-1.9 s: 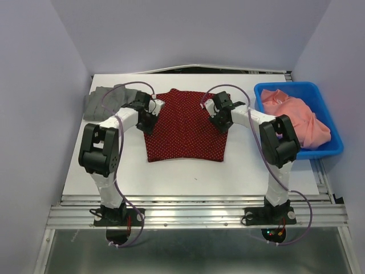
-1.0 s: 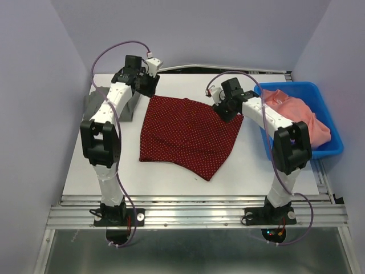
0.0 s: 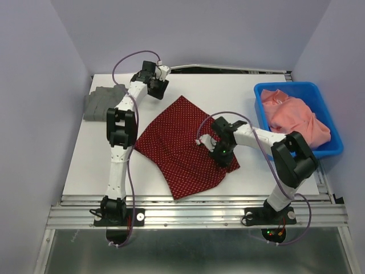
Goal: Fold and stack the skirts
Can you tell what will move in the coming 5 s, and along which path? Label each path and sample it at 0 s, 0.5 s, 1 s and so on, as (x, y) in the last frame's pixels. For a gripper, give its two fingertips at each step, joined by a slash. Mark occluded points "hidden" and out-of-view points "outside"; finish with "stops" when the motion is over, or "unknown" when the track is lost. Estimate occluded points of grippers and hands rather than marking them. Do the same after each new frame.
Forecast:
red polka-dot skirt: (185, 150) (184, 156) (185, 157) (193, 157) (194, 157) (194, 157) (195, 154) (196, 153) (196, 153) (196, 152) (195, 146)
robot's left gripper: (156, 94)/(163, 98) (145, 122)/(153, 127) (153, 133)/(159, 137) (169, 122)/(175, 126) (154, 106)/(162, 111) (151, 118)/(158, 123) (148, 122)/(153, 125) (149, 117)/(155, 121) (151, 112)/(156, 116) (153, 118)/(154, 119) (153, 114)/(154, 115)
robot's right gripper: (222, 168)/(222, 167) (222, 162)/(223, 160) (224, 175)/(225, 173) (220, 164)/(222, 160) (219, 103)/(224, 96) (215, 111)/(220, 103) (216, 108)/(218, 105) (217, 108)/(218, 105) (217, 107)/(218, 105) (218, 106)/(218, 106) (220, 101)/(220, 101)

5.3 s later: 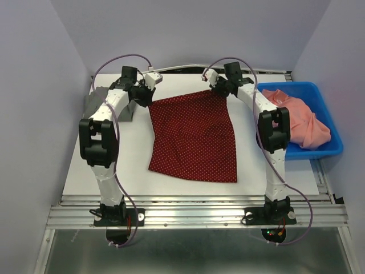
red polka-dot skirt: (193, 138) (194, 144) (194, 150) stops
robot's left gripper: (150, 103)/(151, 103) (145, 123)/(146, 124) (151, 152)/(153, 157) (150, 146)/(152, 153) (152, 151)/(153, 156) (150, 150)/(151, 156) (152, 157)/(153, 158) (153, 150)/(153, 150) (153, 143)/(153, 143) (154, 146)/(154, 146) (154, 146)/(154, 146)
robot's right gripper: (220, 91)/(220, 91) (225, 112)/(225, 112) (228, 158)/(230, 149) (225, 157)/(227, 150) (226, 154)/(226, 154) (226, 154)/(226, 154) (226, 153)/(226, 153) (227, 144)/(227, 144) (227, 145)/(228, 138) (226, 159)/(227, 151) (226, 153)/(226, 153)

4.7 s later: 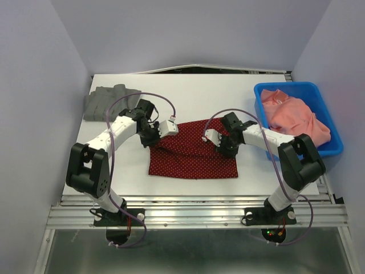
red polka-dot skirt: (194, 151) (194, 152) (194, 153) (197, 155) (199, 156) (196, 153) (190, 145) (190, 142) stops
robot's left gripper: (154, 146)/(154, 146) (154, 143)/(154, 143) (150, 143)/(150, 143) (153, 173)/(153, 177) (159, 154)/(160, 161) (160, 155)/(162, 160) (166, 167)/(167, 171) (190, 148)/(192, 158) (167, 161)/(167, 174) (174, 161)/(172, 172) (172, 167)/(168, 179)
robot's right gripper: (226, 157)/(227, 154) (228, 149)/(228, 149) (234, 143)/(234, 143) (238, 169)/(238, 167) (229, 151)/(233, 140) (220, 155)/(225, 148) (201, 127)/(207, 121) (202, 125)/(209, 117) (198, 152)/(204, 147) stops

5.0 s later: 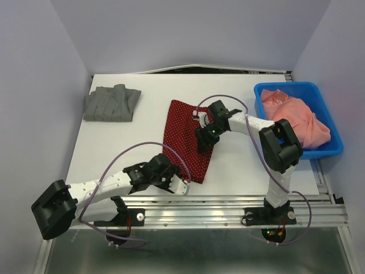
red polka-dot skirt: (189, 140) (188, 141) (187, 144) (186, 152) (186, 154) (186, 148) (186, 144) (185, 143) stops
robot's left gripper: (172, 167)/(168, 179) (179, 164)/(178, 169) (177, 171)/(177, 172) (180, 180)/(180, 181) (182, 182)/(181, 183) (187, 146)/(187, 147) (185, 131)/(185, 132) (180, 111)/(182, 120) (172, 113)/(178, 120) (179, 119)/(184, 125) (182, 122)/(182, 122)
robot's right gripper: (199, 152)/(205, 147) (200, 152)/(205, 147) (200, 151)/(207, 146) (191, 125)/(199, 118) (189, 127)/(195, 122) (189, 135)/(193, 131) (189, 136)/(194, 130) (199, 112)/(211, 105) (205, 118)/(212, 113) (203, 137)/(210, 132) (208, 134)/(208, 134)

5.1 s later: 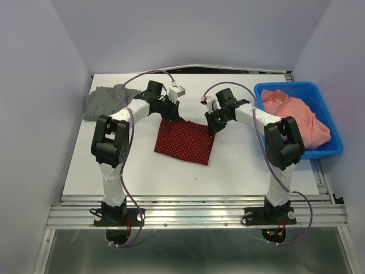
red polka-dot skirt: (185, 141) (184, 138) (185, 138) (185, 138) (185, 138) (185, 138) (183, 137) (181, 136) (180, 134) (177, 128) (152, 97)
robot's left gripper: (180, 120)/(180, 120) (176, 123)/(176, 123) (157, 105)/(170, 111) (136, 132)/(150, 130) (124, 133)/(137, 129) (127, 140)/(140, 134) (142, 141)/(152, 136) (154, 134)/(164, 130) (161, 133)/(169, 129) (162, 128)/(162, 128) (141, 90)/(142, 90)
robot's right gripper: (209, 133)/(209, 133) (208, 129)/(209, 128) (203, 112)/(212, 107) (169, 119)/(174, 115) (160, 128)/(165, 125) (160, 126)/(163, 124) (158, 125)/(158, 125) (157, 119)/(157, 119) (157, 119)/(157, 119) (154, 117)/(167, 113) (190, 99)/(205, 96)

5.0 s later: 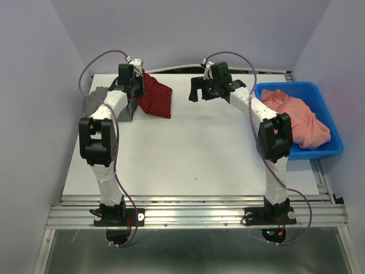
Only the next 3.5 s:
red polka-dot skirt: (153, 96) (139, 97) (128, 95) (118, 88) (114, 95) (112, 99) stops
robot's left gripper: (143, 91)/(143, 91) (126, 90)/(126, 90) (116, 86)/(117, 86) (105, 81)/(106, 81) (96, 94)/(97, 94) (88, 101)/(97, 101) (57, 82)/(79, 84) (110, 88)/(130, 94)
robot's right gripper: (188, 100)/(203, 97) (192, 108)/(206, 104) (192, 110)/(207, 105) (192, 110)/(207, 105) (193, 111)/(208, 107) (194, 113)/(209, 108) (223, 98)/(240, 96) (237, 113)/(254, 111)

